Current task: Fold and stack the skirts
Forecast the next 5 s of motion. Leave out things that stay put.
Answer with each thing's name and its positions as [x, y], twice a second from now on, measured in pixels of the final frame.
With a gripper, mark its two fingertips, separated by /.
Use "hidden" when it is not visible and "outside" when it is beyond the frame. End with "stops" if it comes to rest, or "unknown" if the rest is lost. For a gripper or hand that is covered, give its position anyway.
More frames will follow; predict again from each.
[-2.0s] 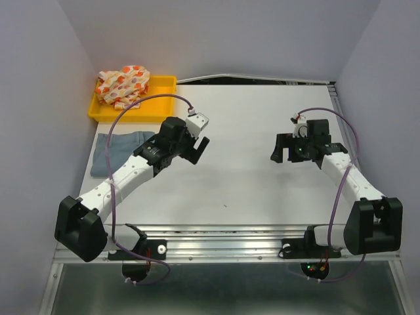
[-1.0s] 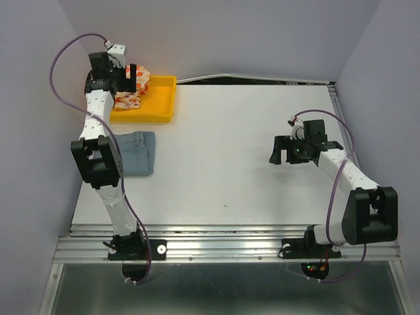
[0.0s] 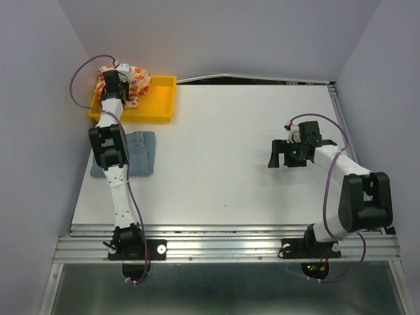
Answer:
orange floral skirt: [124, 86] [156, 105] [199, 134] [226, 160] [249, 174] [259, 182] [259, 182] [258, 180] [255, 161] [241, 155] [241, 171]
robot's left gripper: [123, 94]/[123, 94] [112, 26]/[112, 26] [190, 77]/[190, 77] [220, 136]/[220, 136] [251, 165]/[258, 182] [221, 130]/[231, 143] [224, 149]/[232, 159] [238, 150]/[241, 152] [214, 122]/[214, 122] [208, 124]/[208, 124] [199, 136]/[199, 136]
robot's right gripper: [269, 166]/[287, 165] [267, 160]/[285, 159] [267, 149]/[284, 146] [264, 165]/[276, 161] [277, 158]/[293, 157] [276, 158]/[289, 156] [281, 159]/[296, 158] [281, 160]/[285, 160] [288, 130]/[288, 130] [279, 199]/[283, 183] [277, 154]/[288, 145]

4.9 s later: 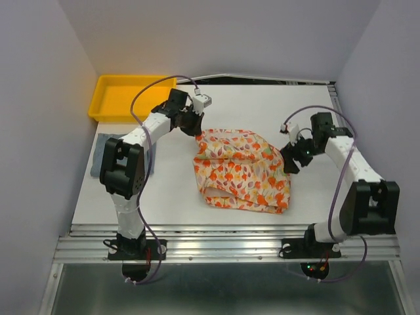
orange floral skirt: [241, 171] [240, 172] [240, 172] [240, 172] [240, 172] [238, 171] [236, 167] [238, 164] [239, 155] [234, 140] [230, 133]
robot's left gripper: [201, 133]/[201, 133] [195, 143]/[195, 143] [189, 124]/[196, 133] [191, 192]/[188, 209] [201, 199]/[196, 214] [197, 183]/[195, 198] [205, 171]/[198, 186] [216, 185]/[213, 188] [227, 134]/[227, 134] [221, 104]/[221, 104] [225, 100]/[225, 100]
robot's right gripper: [283, 170]/[293, 160] [262, 134]/[271, 134] [280, 150]/[290, 139] [296, 198]/[292, 179] [287, 207]/[282, 193] [280, 199]/[276, 187] [276, 191]/[271, 177] [275, 186]/[269, 169] [290, 176]/[291, 155] [286, 182]/[287, 161] [255, 187]/[258, 166]

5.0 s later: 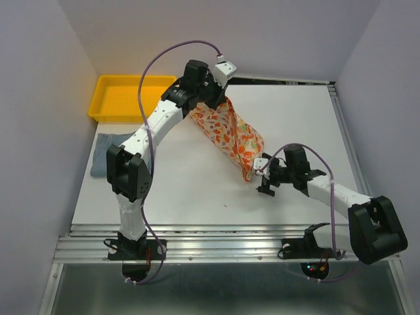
orange floral skirt: [230, 133] [227, 129] [222, 118] [198, 127] [192, 143] [192, 148] [190, 146] [199, 142] [221, 146] [222, 176] [211, 171]
robot's left gripper: [225, 100]/[225, 100] [217, 99]/[217, 99] [192, 92]/[192, 92] [180, 99]/[180, 99] [192, 123]/[192, 123] [193, 128]/[193, 128] [192, 128]/[192, 128] [182, 118]/[182, 118] [163, 122]/[163, 122] [175, 123]/[175, 123] [176, 109]/[191, 113]
robot's right gripper: [255, 187]/[258, 166] [246, 171]/[249, 162] [276, 125]/[276, 125] [295, 107]/[298, 105] [240, 176]/[242, 158] [229, 189]/[224, 177] [219, 178]/[219, 178] [239, 134]/[239, 134] [283, 117]/[283, 117] [286, 121]/[286, 121] [265, 129]/[280, 119]

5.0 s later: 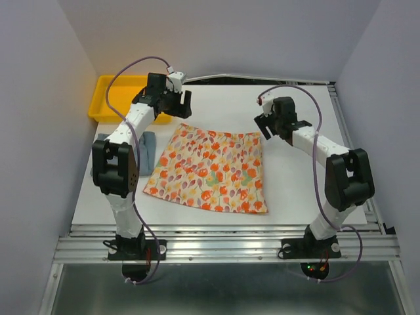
orange floral skirt: [211, 171] [211, 171] [214, 174] [215, 179] [216, 179] [220, 150] [222, 139] [222, 140] [222, 143] [225, 147] [236, 155]
robot's left gripper: [176, 109]/[191, 113] [172, 135]/[183, 140] [185, 150]/[192, 154] [199, 127]/[211, 138] [209, 163]/[218, 174] [212, 136]/[222, 144] [218, 141]/[230, 157] [230, 182]/[239, 198] [234, 197]/[234, 197] [235, 195]/[238, 217] [193, 145]/[208, 158]
robot's right gripper: [265, 129]/[280, 119] [247, 141]/[254, 135] [260, 161]/[265, 156] [262, 157]/[269, 153] [263, 160]/[268, 157] [266, 146]/[273, 144] [267, 142]/[274, 140] [269, 142]/[276, 140] [270, 142]/[278, 140] [271, 144]/[280, 141] [278, 154]/[285, 149]

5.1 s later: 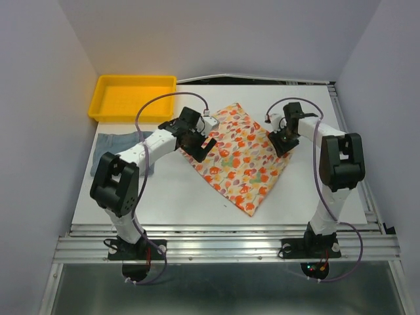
orange floral skirt: [238, 157] [215, 173] [210, 176] [220, 188] [222, 186] [222, 186] [222, 186] [222, 186] [222, 186] [223, 186] [227, 171]
robot's left gripper: [191, 146]/[205, 159] [195, 140]/[206, 149] [204, 137]/[214, 146] [210, 149]/[221, 158] [199, 108]/[206, 122] [200, 122]/[201, 135] [197, 121]/[199, 134] [192, 122]/[197, 132] [194, 127]/[197, 132] [194, 130]/[195, 133] [195, 129]/[195, 129]
robot's right gripper: [279, 158]/[285, 153] [256, 195]/[260, 190] [245, 165]/[249, 163] [252, 173]/[256, 170] [252, 132]/[261, 123] [262, 146]/[268, 140] [266, 140]/[272, 136] [261, 148]/[267, 148] [262, 149]/[265, 149] [265, 149]/[266, 148] [268, 142]/[268, 142]

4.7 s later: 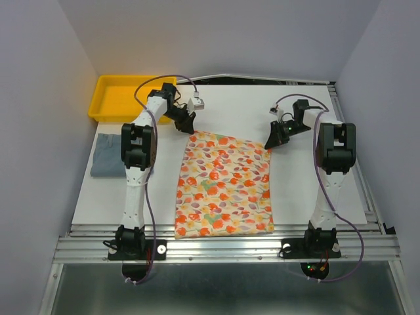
orange floral skirt: [224, 186] [229, 164] [232, 155] [231, 157] [231, 160] [231, 162] [231, 167] [230, 167] [230, 167] [234, 167] [236, 166]
robot's left gripper: [195, 133]/[195, 133] [196, 119]/[196, 119] [193, 97]/[193, 97] [189, 140]/[189, 140] [189, 146]/[189, 146] [186, 133]/[186, 133] [186, 179]/[186, 181] [186, 168]/[187, 180] [195, 173]/[196, 177] [205, 162]/[206, 163] [188, 126]/[193, 131]
robot's right gripper: [265, 148]/[266, 148] [269, 133]/[269, 133] [273, 115]/[273, 115] [272, 144]/[272, 144] [269, 147]/[269, 147] [275, 133]/[275, 133] [274, 179]/[276, 175] [275, 178]/[281, 164] [260, 181]/[263, 177] [250, 206]/[251, 200] [231, 183]/[236, 173]

